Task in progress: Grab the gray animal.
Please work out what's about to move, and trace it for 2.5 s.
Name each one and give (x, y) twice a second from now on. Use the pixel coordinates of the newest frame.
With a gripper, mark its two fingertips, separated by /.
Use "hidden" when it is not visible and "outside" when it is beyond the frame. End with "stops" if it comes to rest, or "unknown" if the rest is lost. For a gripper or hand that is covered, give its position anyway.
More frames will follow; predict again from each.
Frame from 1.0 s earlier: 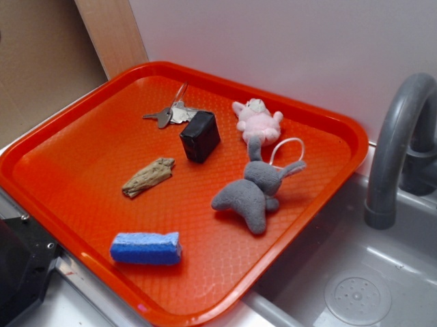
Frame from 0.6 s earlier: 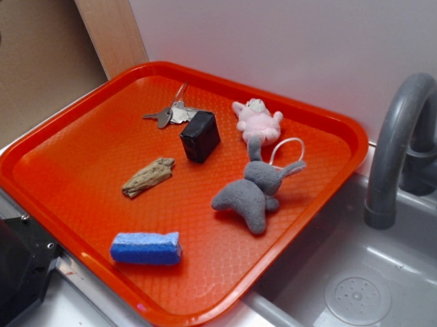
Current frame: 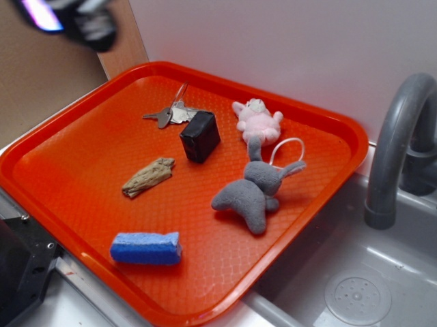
gray plush bunny: (253, 189) (253, 189) (253, 190) (253, 192) (245, 196) (198, 109)
black robot gripper: (46, 27)/(92, 44) (178, 67)/(234, 88) (222, 138)/(273, 168) (220, 183)/(269, 218) (212, 198)/(244, 228) (160, 110)/(197, 136)

